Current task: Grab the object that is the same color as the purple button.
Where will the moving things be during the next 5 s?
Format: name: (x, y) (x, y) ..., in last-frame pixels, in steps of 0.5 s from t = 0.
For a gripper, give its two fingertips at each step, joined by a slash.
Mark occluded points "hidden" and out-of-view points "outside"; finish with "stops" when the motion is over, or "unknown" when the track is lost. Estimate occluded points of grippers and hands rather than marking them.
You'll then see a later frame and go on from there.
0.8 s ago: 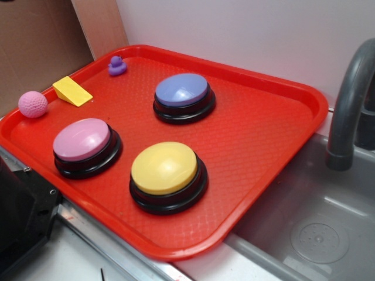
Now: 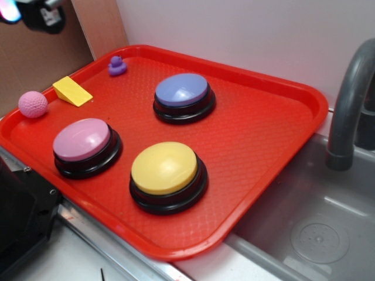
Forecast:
purple rubber duck: (117, 66) (117, 66) (117, 66) (117, 66) (117, 66) (117, 66) (118, 65) (118, 65) (110, 58) (99, 50) (89, 41)
robot's right gripper: (25, 25)/(60, 32) (77, 15)/(116, 16) (70, 10)/(113, 6) (74, 34)/(114, 31) (84, 52)/(120, 48) (110, 75)/(144, 67) (108, 75)/(142, 67) (104, 74)/(137, 68) (108, 70)/(141, 65) (116, 69)/(138, 65) (95, 54)/(118, 50)

